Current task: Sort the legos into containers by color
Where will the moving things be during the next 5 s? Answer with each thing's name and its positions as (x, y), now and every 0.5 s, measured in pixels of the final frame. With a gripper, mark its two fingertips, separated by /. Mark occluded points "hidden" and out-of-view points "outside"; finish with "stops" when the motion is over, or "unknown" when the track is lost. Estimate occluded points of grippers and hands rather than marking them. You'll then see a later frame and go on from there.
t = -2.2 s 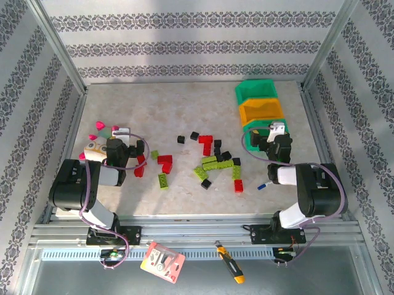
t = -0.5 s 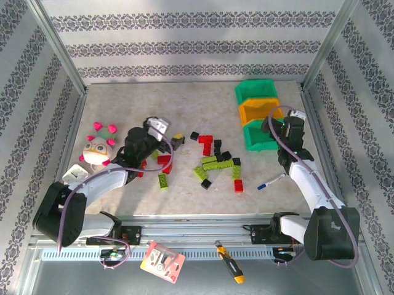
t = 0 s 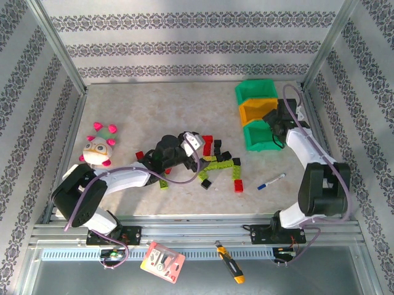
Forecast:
green bin: (256, 91) (256, 91) (247, 92) (221, 98) (190, 105) (175, 110) (172, 111) stops
orange bin: (261, 111) (261, 111) (256, 111) (238, 111) (215, 111) (202, 111) (198, 111) stops
green bin: (267, 135) (267, 135) (266, 134) (258, 128) (241, 118) (229, 112) (225, 111) stops
long red lego brick: (141, 159) (141, 159) (141, 159) (141, 159) (141, 159) (141, 159) (141, 159) (141, 159) (141, 159) (141, 159) (144, 146)
robot's left gripper: (197, 138)/(210, 156) (201, 142)/(213, 160) (198, 140)/(212, 158) (190, 142)/(205, 160) (180, 145)/(196, 162) (176, 149)/(193, 165) (175, 149)/(192, 164) (153, 142)/(175, 147) (124, 154)/(145, 149) (133, 158)/(145, 155) (139, 154)/(145, 152)
robot's right gripper: (270, 119)/(281, 132) (267, 115)/(273, 127) (263, 117)/(268, 125) (251, 113)/(255, 117) (226, 108)/(230, 109) (210, 107)/(214, 107) (206, 104)/(224, 107) (221, 125)/(241, 125) (194, 145)/(210, 135) (181, 149)/(195, 137) (186, 139)/(201, 128)

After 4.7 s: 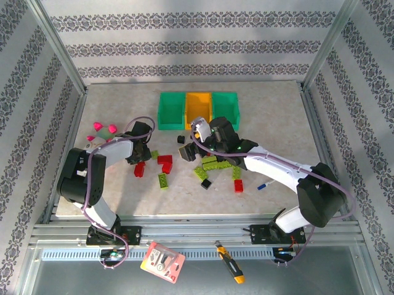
long red lego brick: (140, 159) (147, 136) (165, 104) (172, 104) (173, 112) hidden (173, 112) stops
robot's left gripper: (136, 159)/(143, 157) (144, 136)/(150, 134) (161, 102)/(167, 101) (168, 102)/(174, 101) (166, 102)/(181, 100) (166, 116)/(185, 123) (174, 144)/(189, 158) (175, 143)/(191, 158) (176, 143)/(191, 159) (178, 142)/(193, 156) (162, 140)/(183, 146)
robot's right gripper: (181, 148)/(196, 137) (188, 137)/(203, 125) (192, 134)/(208, 123) (200, 134)/(218, 125) (214, 133)/(234, 131) (216, 144)/(231, 144) (212, 142)/(222, 142) (213, 139)/(218, 138) (218, 118)/(224, 118) (221, 105)/(226, 105) (214, 104)/(231, 102)

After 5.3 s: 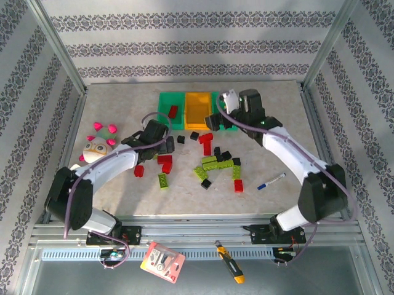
small lime green lego brick: (155, 154) (155, 154) hidden hidden hidden hidden hidden hidden (199, 114) hidden hidden
robot's left gripper: (147, 146)/(168, 144) (148, 156)/(159, 153) (152, 154)/(157, 153) (173, 117)/(179, 117) (191, 100)/(196, 100) (191, 106)/(201, 106) (188, 100)/(208, 105) (185, 127)/(200, 142) (190, 144)/(200, 163) (189, 145)/(199, 163) (177, 148)/(191, 165)
robot's right gripper: (207, 118)/(224, 109) (194, 144)/(207, 128) (193, 145)/(206, 129) (197, 141)/(211, 125) (203, 141)/(219, 127) (208, 138)/(225, 126) (226, 136)/(247, 133) (232, 162)/(251, 164) (232, 177)/(241, 179) (234, 168)/(240, 169) (209, 127)/(216, 127)

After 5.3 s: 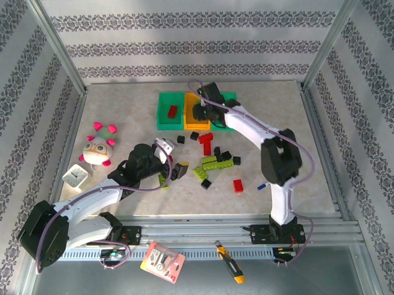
long red lego brick: hidden hidden hidden (164, 160) hidden hidden hidden hidden hidden (171, 107) (171, 107)
robot's left gripper: (172, 148)/(187, 163) (160, 150)/(179, 159) (156, 152)/(177, 151) (154, 160)/(174, 156) (158, 163)/(170, 160) (160, 133)/(173, 131) (160, 109)/(172, 108) (162, 107)/(179, 105) (166, 106)/(186, 112) (198, 139)/(209, 155) (199, 140)/(210, 156)
robot's right gripper: (198, 113)/(204, 112) (191, 110)/(204, 107) (192, 111)/(211, 105) (196, 129)/(213, 119) (197, 129)/(214, 118) (200, 130)/(217, 120) (201, 133)/(218, 123) (203, 133)/(221, 124) (228, 143)/(248, 144) (233, 155)/(246, 158) (233, 158)/(244, 160)

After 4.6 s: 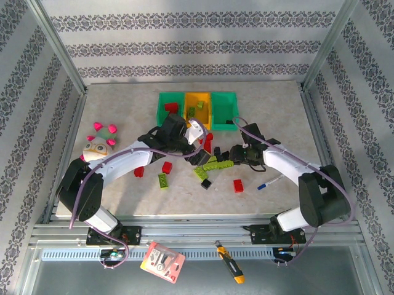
small black lego brick: (236, 160) (237, 160) hidden hidden hidden (223, 115) hidden hidden (219, 110) stops
robot's left gripper: (198, 140)/(209, 156) (199, 140)/(210, 156) (199, 140)/(211, 156) (190, 144)/(204, 158) (185, 143)/(201, 156) (171, 146)/(190, 154) (135, 162)/(156, 162) (133, 174)/(148, 174) (137, 173)/(142, 173) (146, 132)/(152, 132) (163, 107)/(168, 107)
robot's right gripper: (234, 156)/(245, 159) (233, 159)/(244, 161) (238, 160)/(244, 161) (232, 125)/(237, 126) (226, 109)/(232, 110) (222, 107)/(238, 107) (194, 141)/(208, 132) (191, 146)/(204, 136) (191, 146)/(204, 136) (191, 143)/(204, 132) (194, 141)/(208, 129)

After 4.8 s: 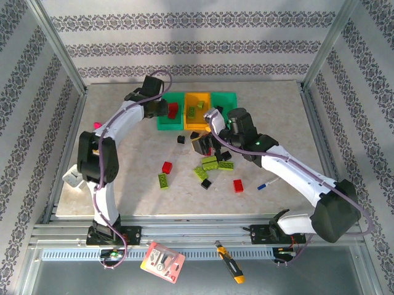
small black lego brick: (217, 151) (217, 151) (217, 151) (217, 151) (217, 151) hidden hidden hidden (217, 116) stops
robot's left gripper: (158, 110)/(163, 110) (161, 106)/(175, 106) (156, 110)/(176, 115) (173, 137)/(187, 153) (175, 140)/(188, 157) (176, 140)/(189, 156) (177, 140)/(190, 156) (177, 139)/(190, 156) (159, 144)/(178, 152) (160, 163)/(174, 166) (166, 168)/(172, 169)
robot's right gripper: (192, 141)/(206, 130) (196, 139)/(210, 128) (206, 143)/(223, 137) (212, 146)/(224, 145) (213, 150)/(221, 149) (216, 147)/(220, 147) (225, 111)/(228, 111) (224, 105)/(230, 105) (221, 106)/(239, 104) (204, 142)/(218, 132) (201, 148)/(214, 137)

